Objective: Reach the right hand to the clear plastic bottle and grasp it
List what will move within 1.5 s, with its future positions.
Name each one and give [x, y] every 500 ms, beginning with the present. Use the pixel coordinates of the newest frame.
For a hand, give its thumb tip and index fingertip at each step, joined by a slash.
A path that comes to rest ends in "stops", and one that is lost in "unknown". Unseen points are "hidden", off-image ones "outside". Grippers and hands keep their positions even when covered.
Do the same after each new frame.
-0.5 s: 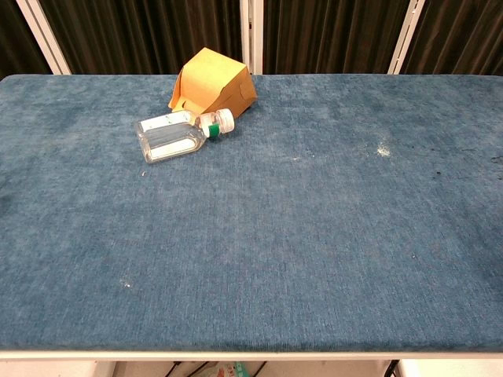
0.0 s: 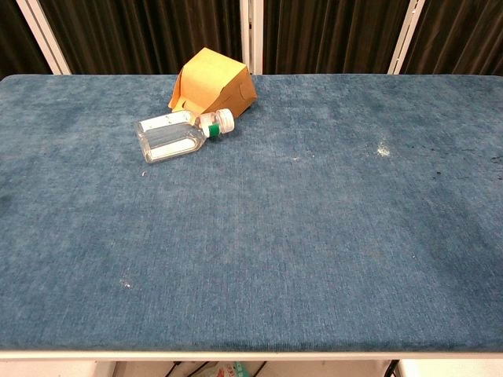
robot hand: outside [337, 129]/[272, 57] [226, 138]/[175, 88] [178, 139]/[144, 108]

